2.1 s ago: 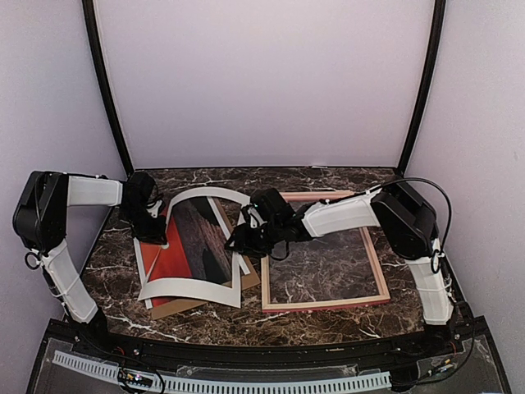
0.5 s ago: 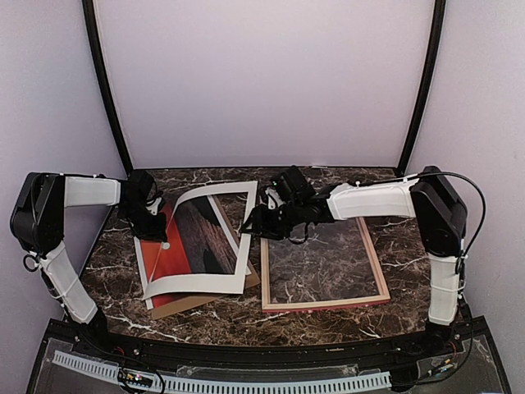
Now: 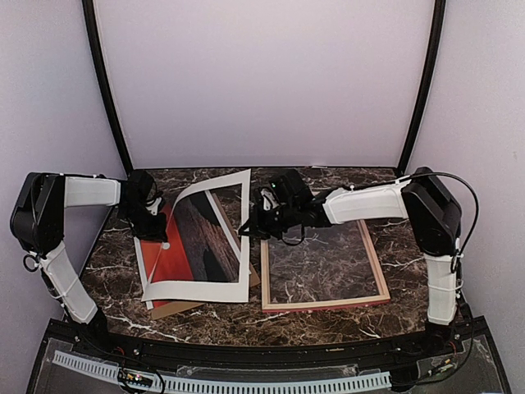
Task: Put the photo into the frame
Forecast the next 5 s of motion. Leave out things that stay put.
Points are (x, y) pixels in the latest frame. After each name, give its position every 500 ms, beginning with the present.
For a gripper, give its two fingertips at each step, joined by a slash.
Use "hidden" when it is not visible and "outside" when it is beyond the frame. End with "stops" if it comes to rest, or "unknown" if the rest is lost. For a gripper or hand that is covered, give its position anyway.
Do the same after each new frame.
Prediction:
white mat border: (205, 238) (252, 236) (315, 242) (318, 243) (320, 241) (319, 241) (319, 242) stops
robot's left gripper: (164, 240)/(167, 240) (160, 215)/(175, 213) (163, 213)/(178, 210) (164, 214)/(180, 211) (165, 215)/(181, 212) (165, 215)/(181, 212) (165, 216)/(181, 213) (165, 217)/(182, 213) (164, 218)/(181, 215) (151, 223)/(175, 221) (127, 235)/(151, 226)
robot's right gripper: (241, 232)/(241, 232) (287, 223)/(287, 223) (356, 228)/(357, 228) (362, 234)/(363, 234) (362, 227)/(363, 227) (360, 228)/(360, 228) (356, 232)/(360, 232) (354, 234)/(362, 235) (357, 234)/(368, 234) (351, 223)/(369, 223) (248, 228)/(265, 225)

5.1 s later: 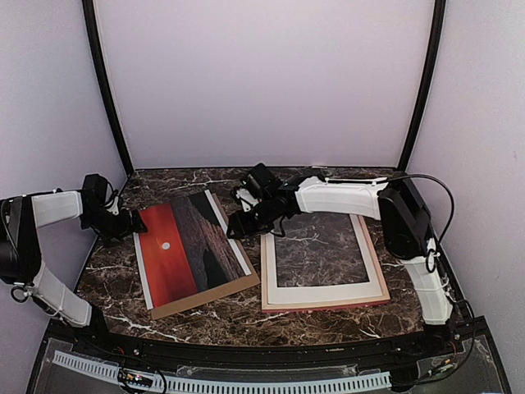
sunset photo with white back: (186, 245) (186, 245) (186, 245) (186, 244) (184, 242) (184, 241) (184, 240) (182, 234) (187, 222) (191, 222) (199, 220)
robot's left gripper: (123, 242)/(146, 229) (126, 249)/(146, 234) (130, 252)/(147, 238) (137, 250)/(150, 236) (142, 246)/(152, 234) (142, 236)/(149, 228) (143, 232)/(146, 229) (142, 219)/(142, 219) (155, 202)/(155, 202) (166, 199)/(166, 199) (179, 199)/(179, 199)
robot's right gripper: (229, 235)/(246, 232) (221, 245)/(236, 243) (221, 251)/(236, 249) (220, 251)/(234, 249) (220, 251)/(233, 250) (219, 252)/(233, 250) (219, 252)/(233, 250) (217, 245)/(235, 243) (180, 217)/(202, 213) (177, 226)/(200, 219) (177, 233)/(197, 225)

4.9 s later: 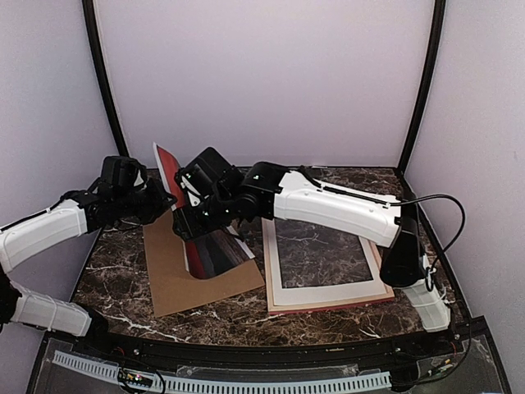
sunset photo with white back: (197, 221) (203, 218) (207, 216) (213, 212) (268, 195) (308, 218) (316, 235) (319, 241) stops
robot's left gripper: (175, 199)/(176, 199) (184, 197)/(184, 197) (186, 197)/(187, 195) (176, 177)/(191, 162) (147, 138)/(167, 126) (155, 154)/(176, 145) (162, 164)/(183, 155) (166, 169)/(187, 160) stops
robot's right gripper: (175, 231)/(197, 223) (187, 236)/(201, 231) (200, 232)/(201, 232) (212, 228)/(213, 228) (297, 187)/(297, 187) (355, 240)/(356, 240) (365, 255)/(365, 255) (366, 254)/(366, 254) (368, 251)/(369, 251) stops

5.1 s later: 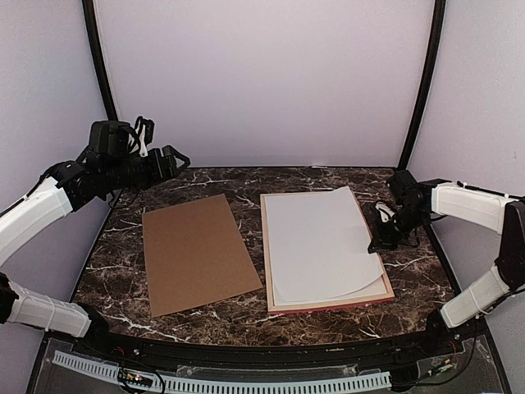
brown backing board: (195, 250) (195, 250) (195, 250) (195, 250) (195, 250) (195, 250) (195, 250) (196, 249) (196, 249) (198, 242) (196, 234)
robot's left gripper: (168, 171)/(189, 162) (168, 173)/(189, 164) (168, 173)/(189, 164) (168, 173)/(189, 164) (153, 186)/(181, 178) (138, 225)/(161, 212) (138, 248)/(158, 232) (142, 258)/(162, 242) (146, 256)/(161, 241) (147, 239)/(158, 225) (145, 212)/(152, 201)
robot's right gripper: (370, 250)/(370, 250) (370, 251)/(371, 251) (367, 254)/(373, 255) (368, 254)/(380, 255) (363, 239)/(379, 240) (258, 234)/(276, 230) (228, 250)/(249, 245) (228, 256)/(249, 251) (228, 254)/(248, 251) (232, 253)/(252, 251) (230, 255)/(248, 254)

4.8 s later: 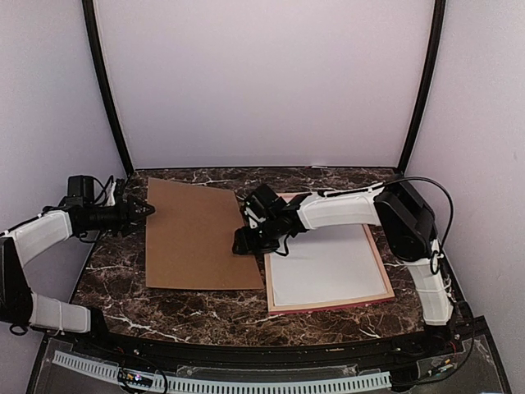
brown backing board: (199, 235) (192, 232) (186, 229) (184, 230) (181, 231) (183, 232) (193, 232) (206, 230) (219, 229) (231, 227) (242, 228)
robot's left gripper: (146, 222)/(154, 209) (143, 205)/(149, 195) (144, 201)/(149, 191) (145, 203)/(149, 196) (149, 200)/(149, 200) (149, 200)/(151, 198) (159, 195)/(165, 187) (181, 192)/(186, 182) (204, 192)/(211, 184) (223, 193)/(230, 185) (229, 194)/(236, 186)
robot's right gripper: (233, 253)/(252, 251) (226, 258)/(242, 258) (220, 265)/(234, 265) (217, 270)/(229, 270) (217, 270)/(230, 271) (221, 271)/(235, 271) (221, 270)/(235, 273) (226, 261)/(238, 267) (244, 222)/(256, 230) (245, 178)/(258, 190) (243, 179)/(256, 191)

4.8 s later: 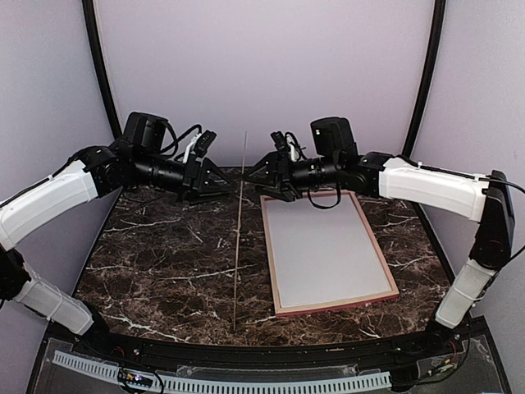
brown backing board: (240, 227) (246, 231) (238, 255) (253, 253) (297, 221) (336, 190) (351, 181) (351, 184) (350, 187) (350, 189) (345, 200)
robot's left gripper: (228, 195)/(235, 187) (229, 193)/(236, 186) (209, 245)/(221, 242) (198, 240)/(214, 237) (199, 221)/(221, 219) (226, 235)/(249, 234) (249, 246)/(271, 249) (250, 247)/(269, 250) (251, 247)/(271, 250) (257, 247)/(274, 250) (255, 248)/(268, 250)
robot's right gripper: (243, 179)/(256, 191) (250, 186)/(258, 192) (261, 221)/(264, 222) (270, 225)/(271, 226) (333, 188)/(334, 189) (397, 165)/(398, 166) (401, 161)/(401, 162) (400, 165)/(400, 166) (399, 168)/(399, 169) (398, 169)/(398, 170) (398, 173)/(398, 174)

